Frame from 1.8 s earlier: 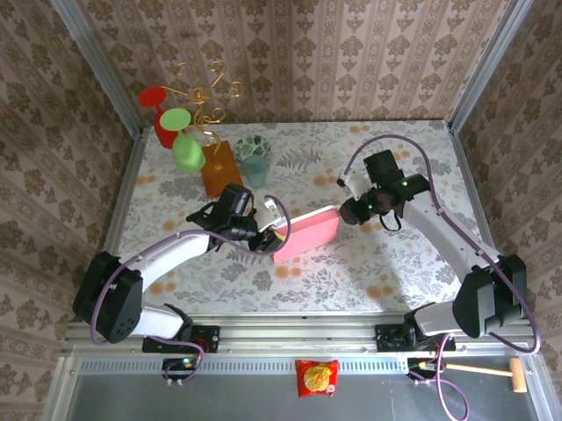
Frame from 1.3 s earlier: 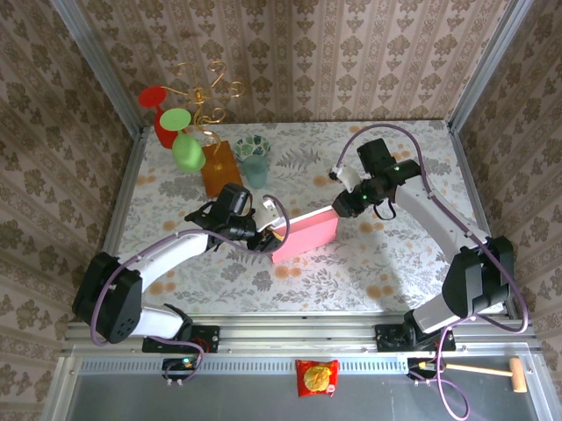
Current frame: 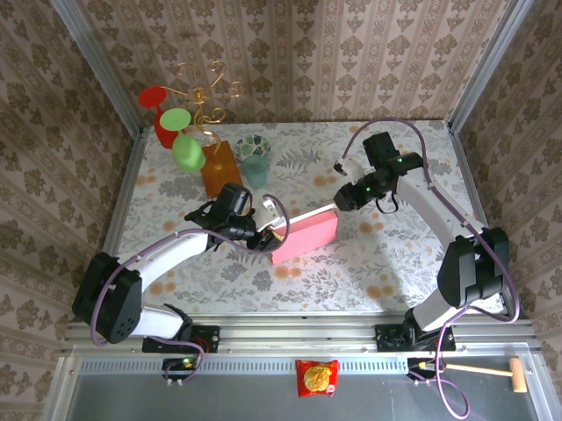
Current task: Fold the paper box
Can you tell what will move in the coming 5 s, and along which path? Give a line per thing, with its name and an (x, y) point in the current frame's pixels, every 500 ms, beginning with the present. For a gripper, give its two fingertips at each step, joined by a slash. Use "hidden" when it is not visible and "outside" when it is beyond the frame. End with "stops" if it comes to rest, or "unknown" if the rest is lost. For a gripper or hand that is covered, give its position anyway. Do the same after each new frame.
robot's left gripper: (278, 232)/(282, 240) (278, 232)/(282, 240) (278, 231)/(281, 239) (278, 231)/(281, 239) (278, 231)/(281, 238) (279, 231)/(281, 238) (278, 231)/(281, 238) (269, 210)/(279, 224) (248, 212)/(253, 213) (260, 234)/(266, 236) (259, 231)/(266, 234)
robot's right gripper: (336, 203)/(342, 199) (334, 204)/(339, 201) (334, 205)/(337, 202) (334, 206)/(336, 204) (335, 205)/(335, 205) (337, 209)/(337, 209) (336, 210)/(336, 210) stops

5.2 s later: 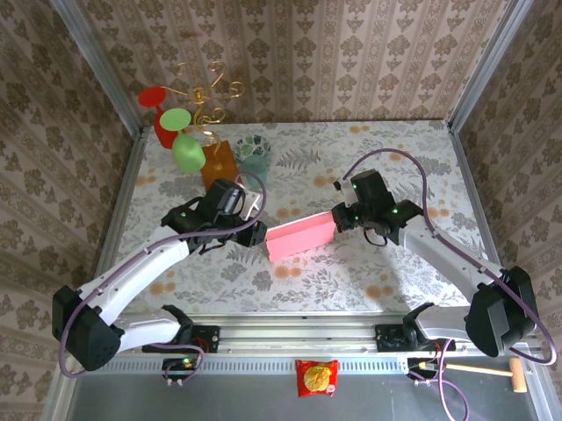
robot's right gripper: (335, 213)/(335, 213) (335, 213)/(335, 213) (335, 213)/(335, 213) (335, 213)/(335, 212) (333, 213)/(333, 213) (335, 216)/(335, 216) (335, 218)/(336, 218) (335, 218)/(335, 218) (335, 221)/(335, 221) (334, 224)/(340, 223) (342, 216)/(354, 225)

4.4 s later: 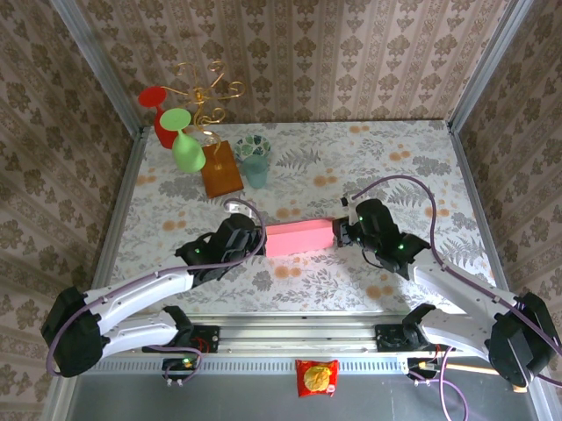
robot's left gripper: (262, 231)/(263, 231) (262, 231)/(263, 231) (262, 231)/(263, 231) (262, 231)/(263, 231) (261, 232)/(264, 232) (242, 235)/(255, 231) (256, 234)/(264, 224) (261, 236)/(265, 231) (263, 235)/(263, 234) (263, 235)/(263, 235) (271, 251)/(276, 249)
robot's right gripper: (334, 221)/(336, 221) (341, 218)/(353, 223) (336, 217)/(340, 235) (330, 218)/(332, 233) (332, 220)/(333, 230) (331, 221)/(333, 230) (331, 222)/(333, 230) (331, 222)/(333, 230) (332, 225)/(333, 228) (333, 226)/(334, 229) (343, 242)/(347, 246)

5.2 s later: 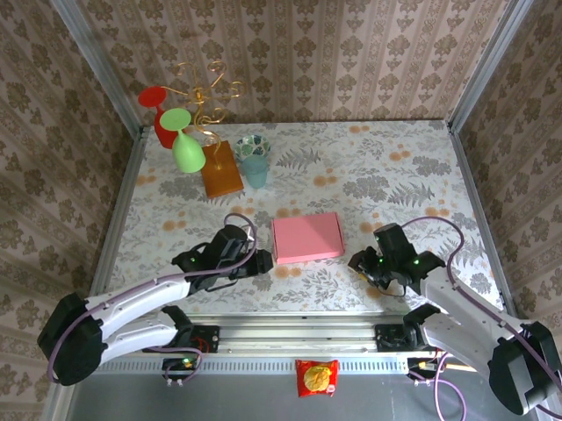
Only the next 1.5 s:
robot's left gripper: (264, 262)/(272, 261) (190, 227)/(218, 213) (151, 243)/(184, 238) (167, 212)/(197, 209)
robot's right gripper: (351, 266)/(358, 272) (376, 203)/(407, 218) (383, 214)/(415, 218) (374, 197)/(404, 197)

